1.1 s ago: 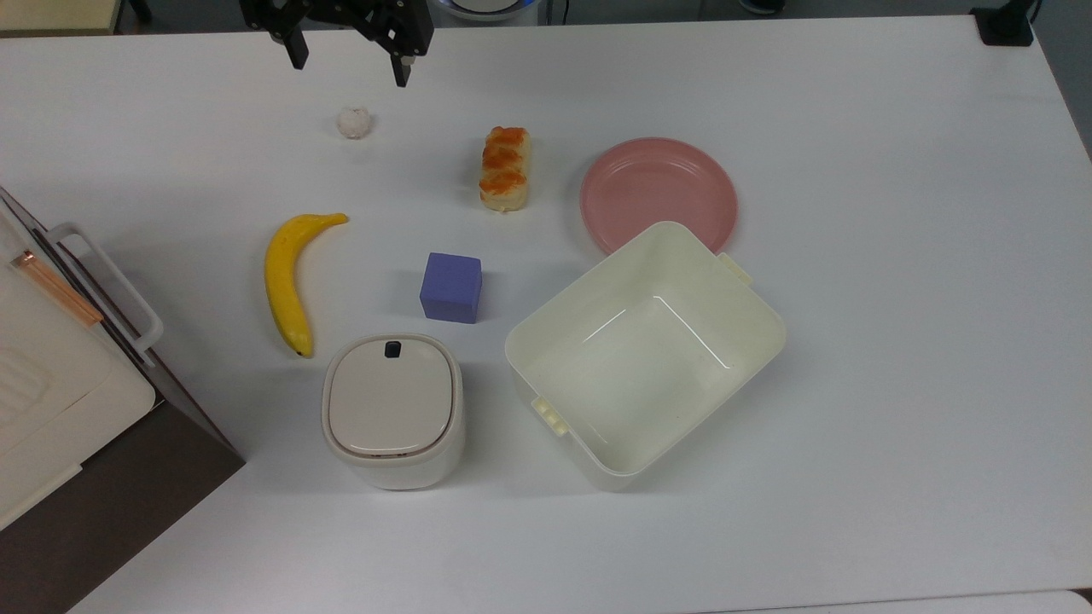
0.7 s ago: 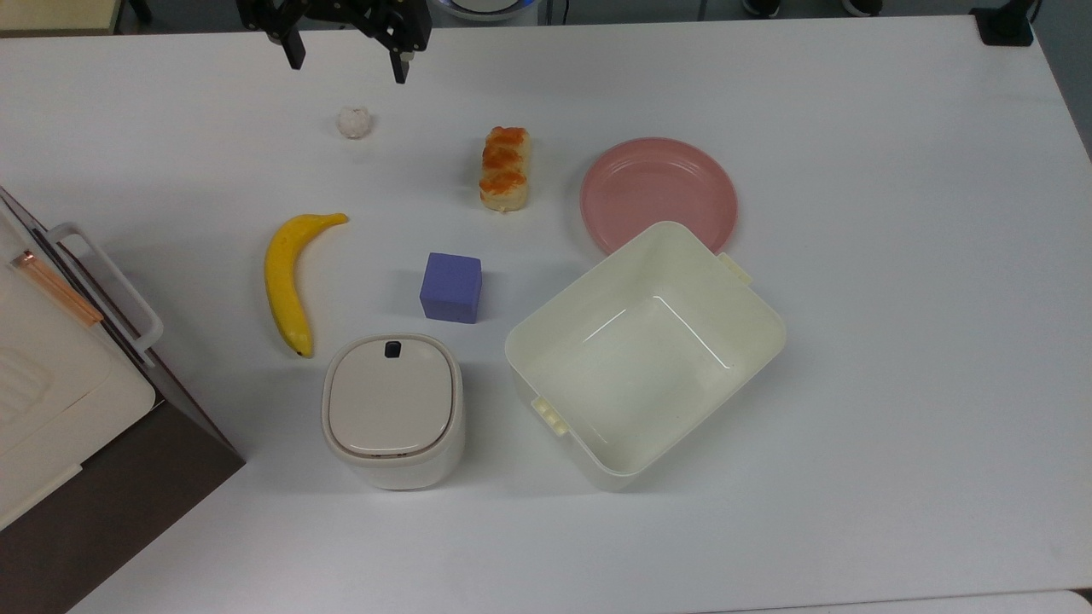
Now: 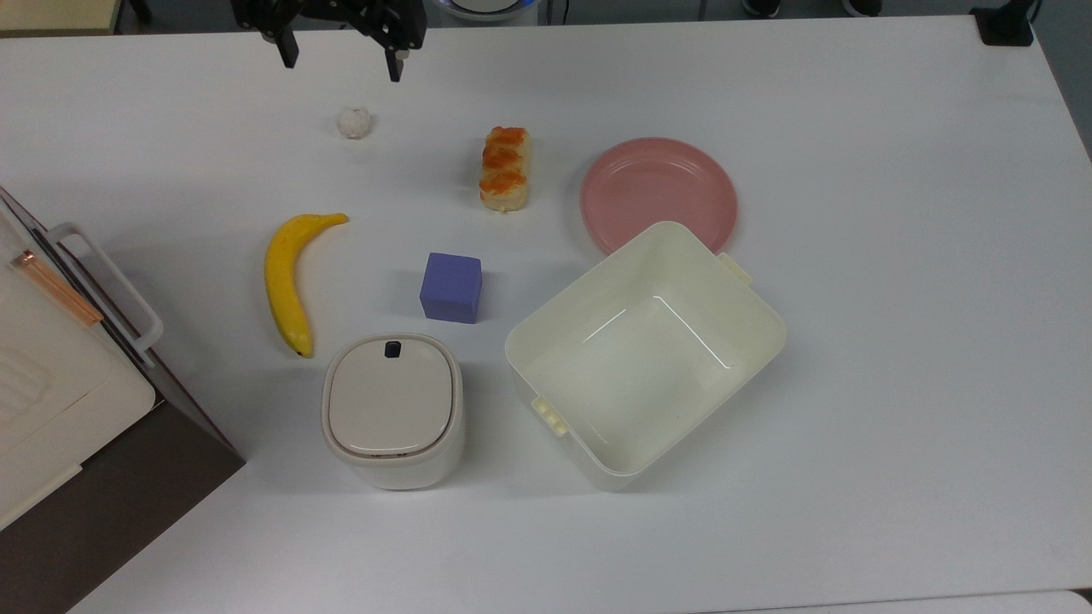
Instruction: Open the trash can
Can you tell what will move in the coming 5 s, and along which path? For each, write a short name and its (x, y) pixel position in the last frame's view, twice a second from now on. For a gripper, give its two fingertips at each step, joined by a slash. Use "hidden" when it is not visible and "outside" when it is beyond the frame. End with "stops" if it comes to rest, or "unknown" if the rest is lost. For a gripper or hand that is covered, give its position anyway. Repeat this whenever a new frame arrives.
gripper: (299, 64)/(394, 77) (291, 63)/(387, 76) (292, 64)/(388, 76) (296, 67)/(391, 79) (321, 102)/(400, 113) (352, 144)/(392, 154) (349, 216)/(350, 216) (335, 305)/(336, 305) (378, 339)/(379, 340) (388, 347)/(389, 347) (386, 350)/(387, 350)

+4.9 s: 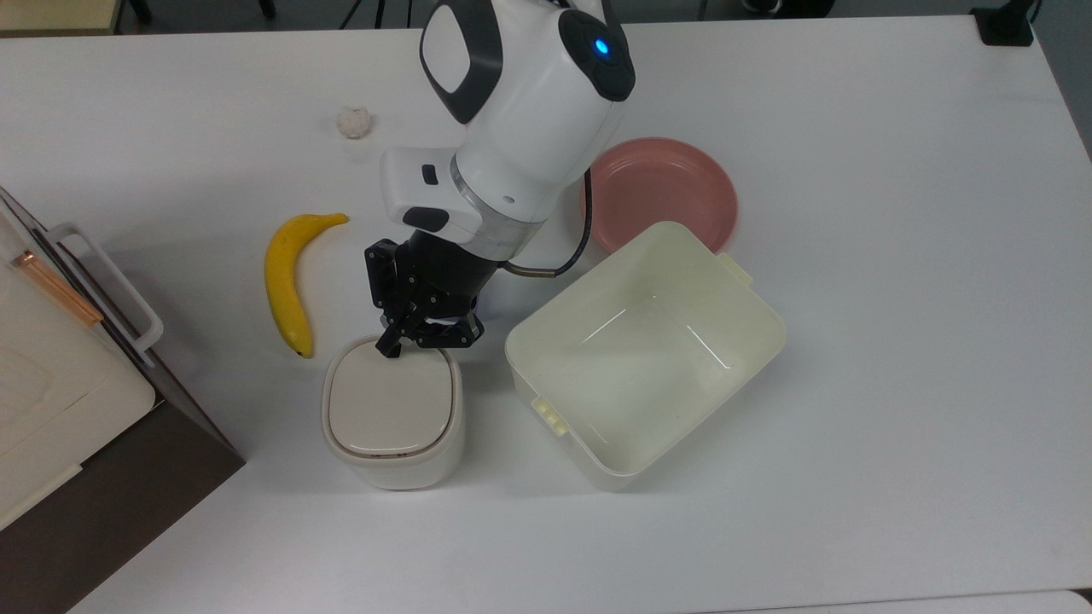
gripper: (386, 348)/(387, 349) (382, 353)/(382, 354) (381, 355)/(381, 356) (343, 352)/(344, 352) (322, 350)/(323, 351) (270, 336)/(270, 337) (236, 258)/(236, 259) (298, 93)/(299, 93) (333, 87)/(336, 87) (363, 99)/(423, 101) (321, 75)/(415, 81)

